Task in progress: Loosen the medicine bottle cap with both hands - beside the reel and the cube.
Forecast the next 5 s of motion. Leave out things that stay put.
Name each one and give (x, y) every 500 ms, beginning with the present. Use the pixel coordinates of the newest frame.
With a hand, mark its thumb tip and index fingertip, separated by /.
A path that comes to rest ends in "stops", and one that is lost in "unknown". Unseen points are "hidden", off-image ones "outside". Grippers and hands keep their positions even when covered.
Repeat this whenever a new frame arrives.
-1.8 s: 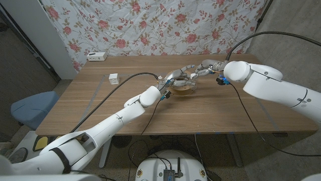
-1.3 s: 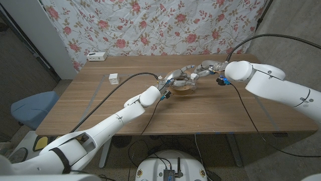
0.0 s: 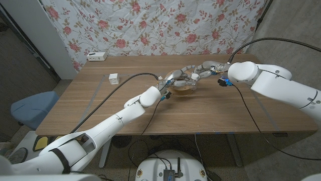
right robot hand: (197, 78)/(193, 74) (197, 79)/(193, 74) (196, 79)/(194, 74) (195, 78)/(195, 73) (194, 76)/(197, 72) stops

